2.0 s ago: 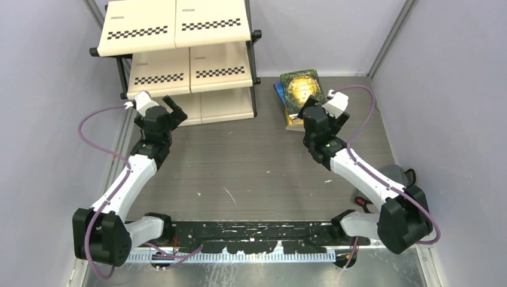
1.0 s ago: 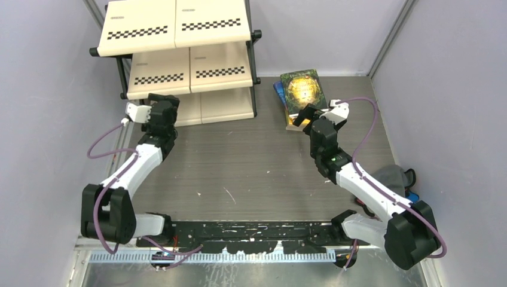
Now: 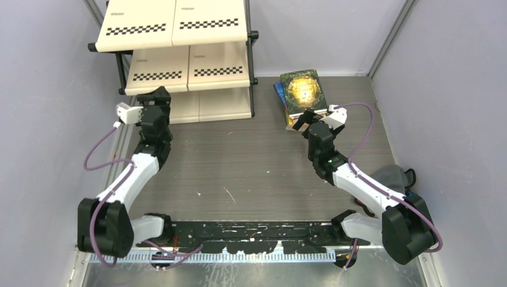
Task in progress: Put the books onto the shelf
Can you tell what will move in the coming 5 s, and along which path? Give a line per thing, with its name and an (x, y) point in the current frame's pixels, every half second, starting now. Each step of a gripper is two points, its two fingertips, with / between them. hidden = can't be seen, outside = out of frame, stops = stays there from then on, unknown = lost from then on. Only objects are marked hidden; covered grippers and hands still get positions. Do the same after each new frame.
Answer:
cream three-tier shelf: (178, 58) (178, 58) (178, 58) (178, 58) (175, 62) (173, 67) (178, 68) (184, 69) stops
robot's left gripper: (159, 103)/(161, 88) (166, 107)/(170, 91) (163, 97)/(165, 81) (164, 86)/(164, 79) (160, 93)/(160, 87) (162, 102)/(162, 95) (170, 105)/(170, 99) (176, 107)/(177, 100) (178, 109)/(178, 103) (178, 109)/(179, 103) (183, 109)/(185, 102)
robot's right gripper: (302, 116)/(322, 125) (301, 116)/(321, 125) (300, 116)/(320, 126) (299, 117)/(319, 126) (299, 117)/(319, 126) (282, 112)/(288, 113) (264, 104)/(268, 105) (259, 97)/(263, 98) (259, 96)/(263, 96) (260, 91)/(264, 92) (263, 88)/(267, 89)

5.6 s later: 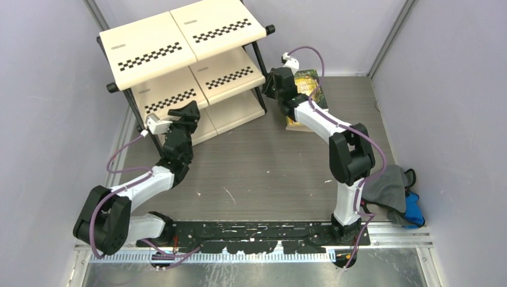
robot's left gripper: (187, 113)/(193, 101) (186, 115)/(194, 104) (195, 112)/(206, 104) (226, 99)/(240, 97) (256, 109)/(271, 112) (259, 113)/(273, 118) stops
robot's right gripper: (263, 86)/(270, 87) (268, 91)/(283, 95) (284, 90)/(300, 96) (313, 97)/(328, 107) (327, 111)/(337, 125) (324, 109)/(332, 123) (324, 109)/(330, 122) (322, 103)/(328, 115) (324, 103)/(328, 113) (323, 105)/(325, 110) (323, 104)/(324, 107)

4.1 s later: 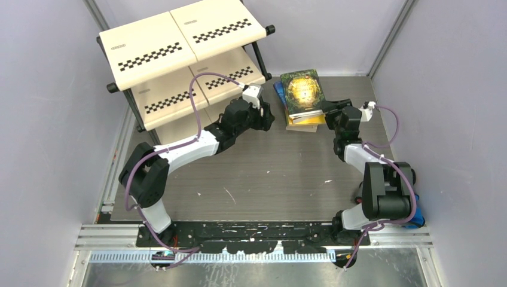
green and gold book: (303, 94) (304, 94) (304, 95) (304, 97) (303, 102) (297, 108) (296, 110) (295, 110) (295, 112) (295, 114) (290, 113)
robot's left gripper: (261, 113)/(275, 117) (260, 113)/(274, 118) (260, 115)/(274, 119) (264, 116)/(278, 119) (271, 125)/(284, 124) (276, 127)/(288, 124) (278, 123)/(287, 118) (283, 122)/(289, 118) (284, 124)/(287, 121) stops
robot's right gripper: (324, 102)/(327, 112) (323, 105)/(324, 109) (324, 104)/(325, 107) (325, 110)/(326, 113) (324, 115)/(325, 118) (320, 120)/(321, 123) (319, 121)/(320, 125) (318, 122)/(319, 125) (318, 126)/(319, 129) stops

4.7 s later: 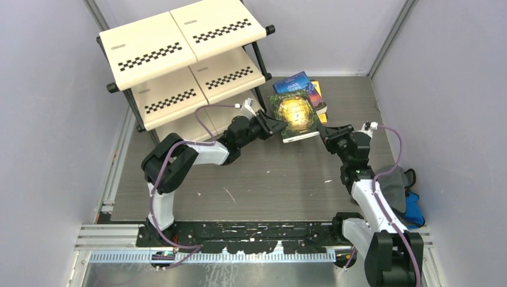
green and gold book: (295, 115) (286, 111) (277, 107) (267, 102) (236, 93) (214, 90) (205, 91) (198, 92) (182, 94) (172, 95) (166, 96)
robot's left gripper: (284, 126)/(287, 124) (286, 127)/(289, 125) (279, 126)/(283, 125) (259, 117)/(263, 116) (227, 108)/(231, 106) (203, 104)/(206, 101) (195, 109)/(202, 102) (184, 109)/(191, 101) (177, 119)/(185, 112) (174, 122)/(182, 116) (166, 120)/(174, 115)
robot's right gripper: (319, 128)/(320, 131) (322, 130)/(323, 133) (317, 127)/(318, 130) (298, 114)/(300, 117) (267, 102)/(270, 105) (243, 96)/(246, 98) (235, 95)/(238, 97) (227, 94)/(230, 96) (209, 98)/(213, 100) (198, 99)/(202, 101) (189, 101)/(193, 103)

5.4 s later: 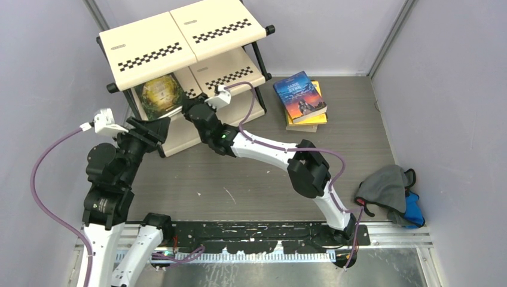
robot's left gripper: (160, 122)/(169, 116) (157, 123)/(167, 117) (157, 123)/(167, 117) (156, 123)/(167, 117) (156, 123)/(167, 117) (155, 123)/(166, 117) (156, 123)/(167, 117) (162, 130)/(173, 125) (169, 134)/(176, 130) (169, 128)/(172, 126) (168, 126)/(170, 124)
robot's right gripper: (184, 102)/(188, 104) (181, 104)/(185, 106) (177, 110)/(188, 114) (181, 110)/(193, 114) (181, 111)/(193, 114) (179, 114)/(191, 114) (178, 114)/(192, 114) (178, 113)/(193, 112) (181, 112)/(196, 111) (183, 111)/(197, 111) (189, 110)/(203, 110)

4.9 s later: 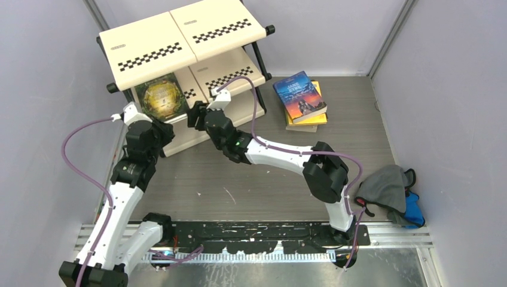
robot's right gripper: (188, 110)/(202, 110) (193, 111)/(207, 110) (196, 108)/(208, 108) (193, 92)/(196, 92) (189, 94)/(191, 94) (186, 91)/(188, 91) (188, 97)/(190, 97) (185, 98)/(187, 98) (184, 98)/(185, 98) (186, 96)/(193, 95) (200, 98)/(210, 98)

